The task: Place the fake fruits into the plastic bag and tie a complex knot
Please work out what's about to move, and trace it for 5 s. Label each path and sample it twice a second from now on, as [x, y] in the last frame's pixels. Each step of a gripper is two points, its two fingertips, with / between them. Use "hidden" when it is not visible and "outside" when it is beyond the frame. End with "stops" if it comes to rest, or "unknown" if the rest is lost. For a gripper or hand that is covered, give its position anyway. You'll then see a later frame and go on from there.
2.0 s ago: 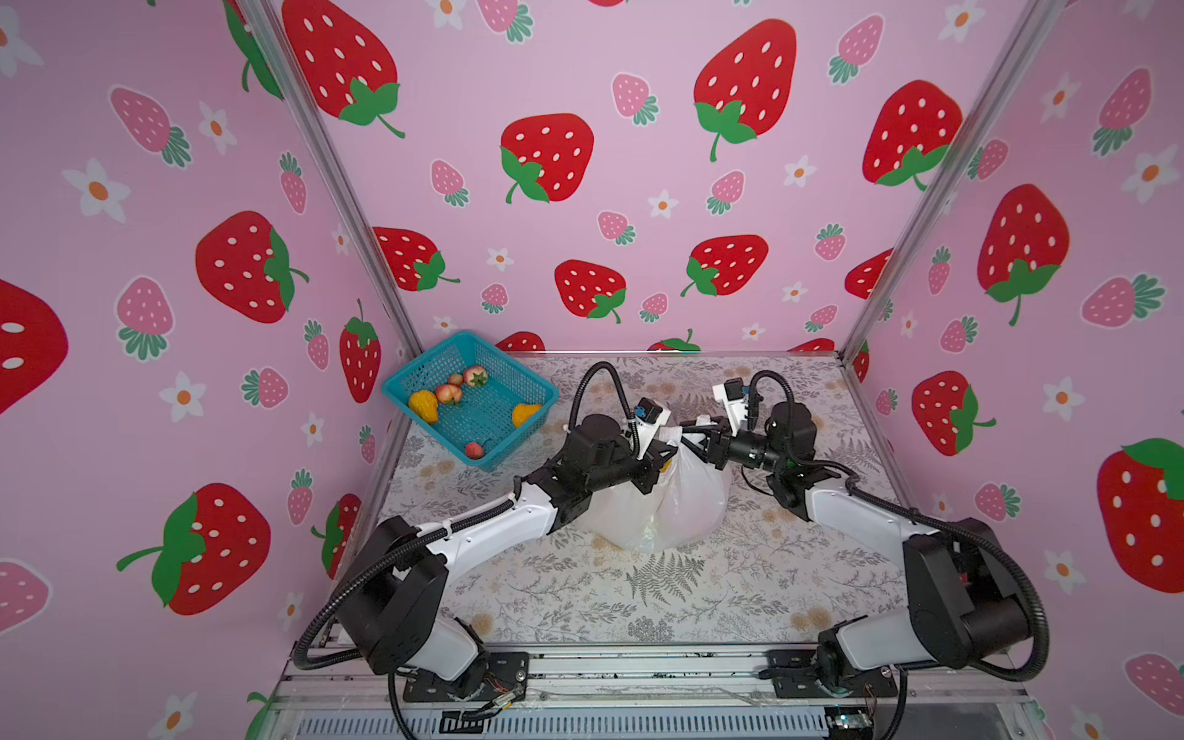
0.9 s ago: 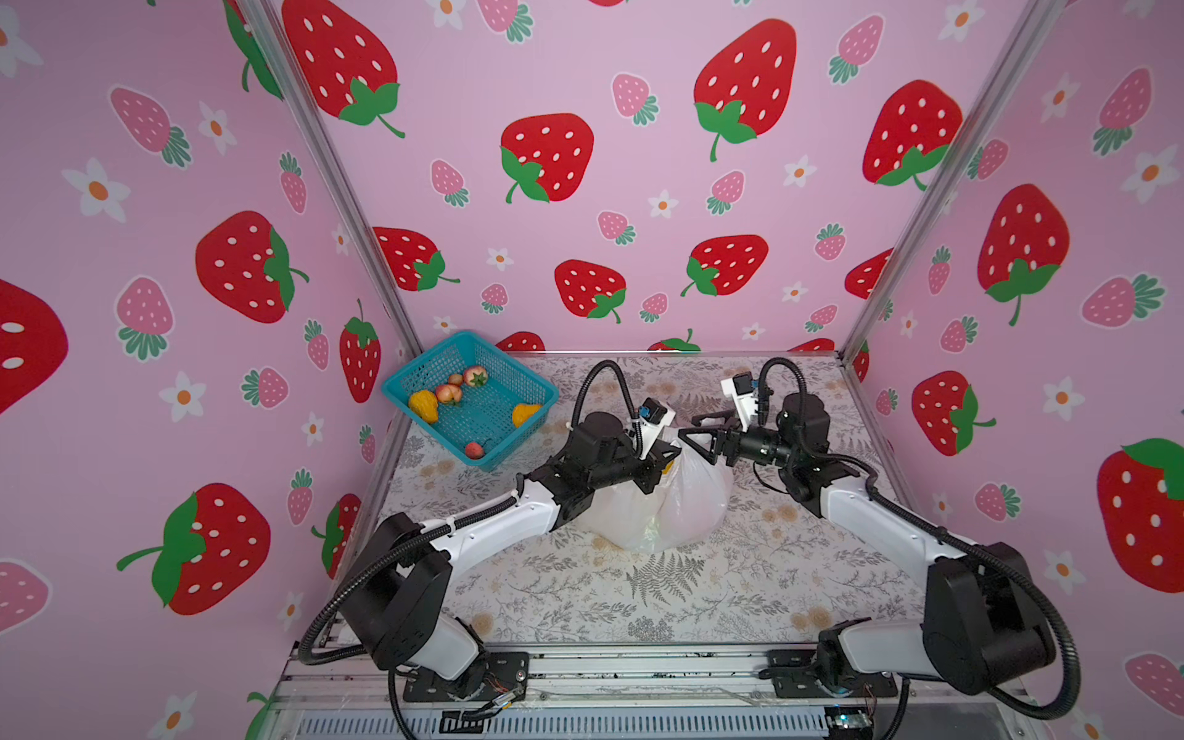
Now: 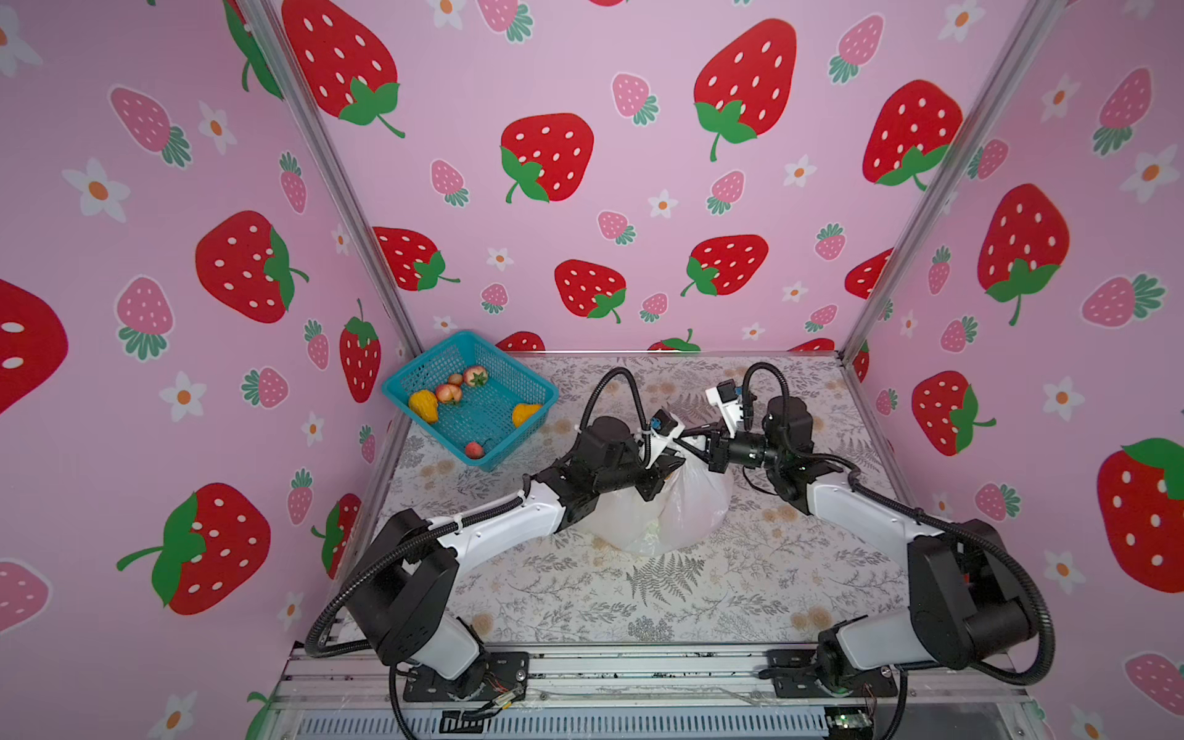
robot's left gripper: [679, 456]/[684, 462] [664, 453]/[681, 478] [655, 418]/[679, 447] [666, 432]/[679, 449] [671, 442]/[671, 442] [667, 440]/[667, 441] [665, 440]/[666, 442] [642, 439]/[648, 450] [647, 440]/[647, 440] [655, 445]/[656, 445] [666, 444]/[675, 447]
robot's right gripper: [674, 437]/[674, 437] [678, 434]/[678, 434] [680, 431]/[680, 430] [679, 429]/[679, 429] [678, 431]/[680, 427] [674, 443]/[680, 427] [671, 437]/[671, 437] [670, 435]/[670, 434] [665, 435]/[666, 435] [657, 423]/[657, 423] [662, 410]/[662, 410]

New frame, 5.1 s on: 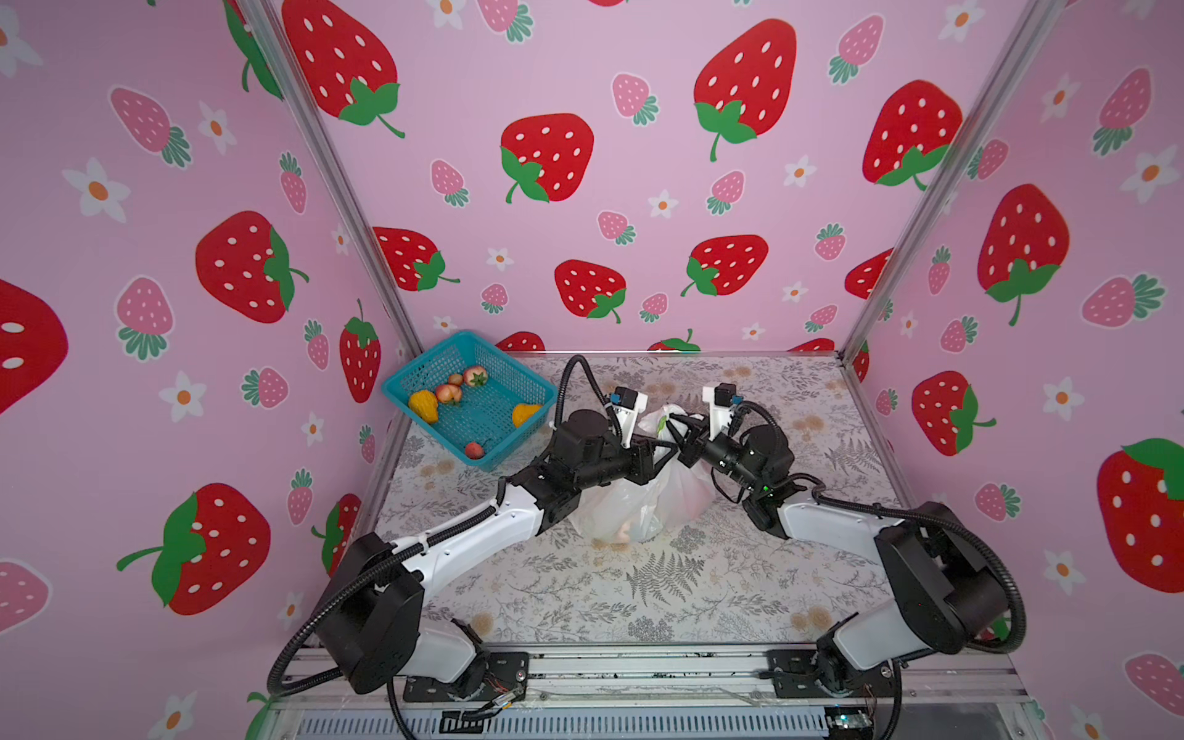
robot's left gripper: [666, 445]/[678, 449] [639, 447]/[660, 459] [622, 441]/[637, 446] [646, 453]/[662, 460] [641, 447]/[652, 452] [642, 451]/[643, 452] [635, 449]/[636, 449] [634, 450]/[635, 450] [634, 450]/[635, 450] [615, 439]/[615, 439] [557, 477]/[558, 477]
robot's right gripper: [663, 410]/[663, 410] [658, 427]/[658, 427] [655, 433]/[655, 433] [653, 436]/[653, 436] [652, 438]/[652, 438] [652, 440]/[652, 440] [656, 440]/[660, 429] [676, 449]/[686, 431] [679, 441]/[680, 440] [696, 442]/[696, 441] [723, 481]/[723, 481]

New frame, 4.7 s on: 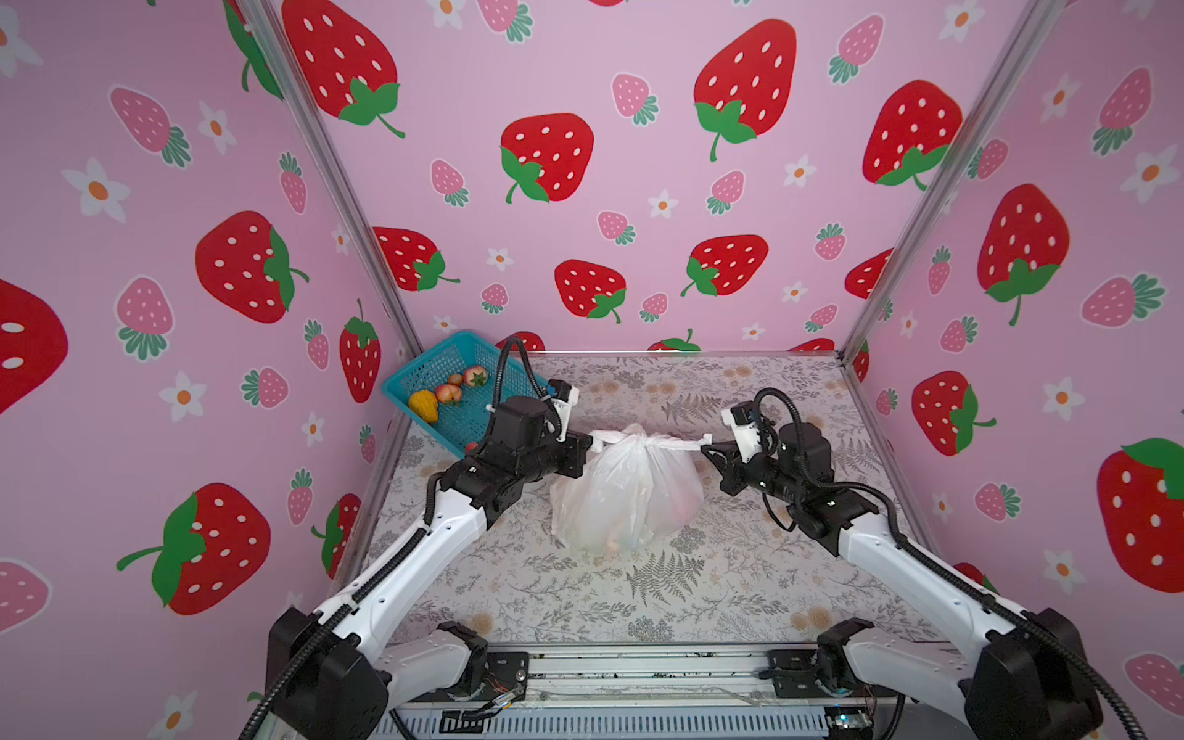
robot's left gripper: [588, 439]/[588, 439] [561, 473]/[562, 473] [574, 459]/[574, 459] [561, 466]/[574, 465] [498, 467]/[541, 457] [442, 484]/[490, 471] [464, 466]/[508, 460] stops
robot's right gripper: [705, 446]/[705, 446] [731, 474]/[731, 474] [745, 465]/[745, 465] [751, 461]/[761, 459] [771, 436]/[816, 441] [790, 456]/[838, 469] [786, 444]/[833, 451] stops

